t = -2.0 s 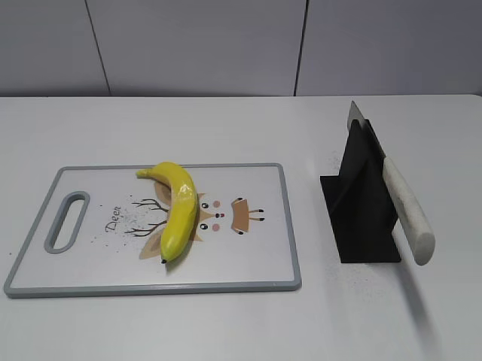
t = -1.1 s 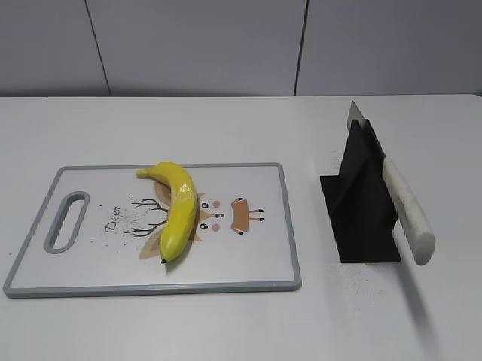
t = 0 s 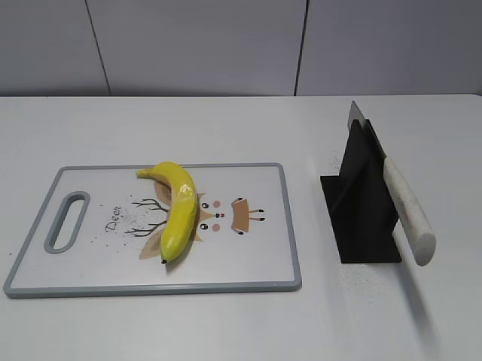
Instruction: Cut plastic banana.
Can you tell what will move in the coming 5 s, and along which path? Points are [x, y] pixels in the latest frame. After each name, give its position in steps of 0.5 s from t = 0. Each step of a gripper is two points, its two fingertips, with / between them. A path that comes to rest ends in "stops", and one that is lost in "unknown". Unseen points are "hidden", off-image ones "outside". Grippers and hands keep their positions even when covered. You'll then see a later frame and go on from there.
white-handled kitchen knife: [392, 182] [392, 182] [392, 182] [392, 182] [394, 181] [412, 147] [409, 92] [345, 71] [239, 94] [206, 118] [202, 134]
left gripper: outside outside outside outside outside outside outside outside [57, 95]/[43, 53] [114, 125]/[112, 87] [132, 142]/[131, 130]
right gripper: outside outside [397, 205]/[453, 195] [385, 228]/[438, 218] [390, 233]/[429, 222] [416, 189]/[444, 184] [420, 135]/[444, 128] [375, 108]/[392, 96] [302, 119]/[315, 107] [277, 132]/[290, 121] [267, 148]/[279, 137]

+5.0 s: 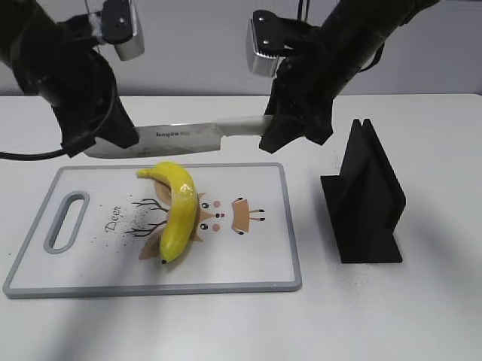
white-handled kitchen knife: [202, 135] [198, 173] [196, 177] [209, 150] [225, 113] [242, 76] [282, 63] [360, 89] [410, 112] [413, 130] [399, 154]
left gripper: [133, 144]/[132, 133] [145, 181]/[144, 174] [145, 187]/[144, 180] [113, 165]/[111, 157] [70, 134]/[68, 126] [27, 103]/[25, 95] outside outside outside outside outside
right gripper: [266, 150]/[278, 138] [262, 181]/[274, 170] [261, 185]/[273, 174] [268, 161]/[280, 150] [277, 128]/[290, 117] [287, 96]/[300, 85] [306, 88]/[322, 80] [367, 120]/[389, 116] [410, 145]/[434, 143] [408, 162]/[433, 160] [396, 185]/[422, 183]

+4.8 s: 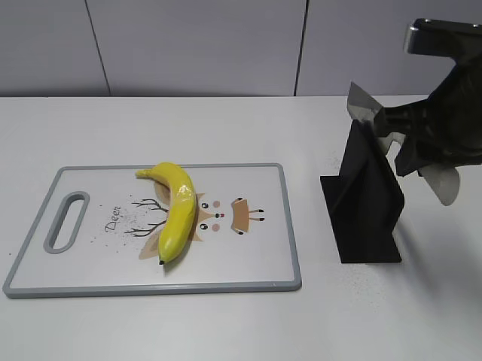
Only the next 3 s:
white-handled kitchen knife: [404, 143] [389, 177] stops
right gripper: [400, 174]/[424, 171] [387, 208]/[419, 205] outside outside outside outside outside

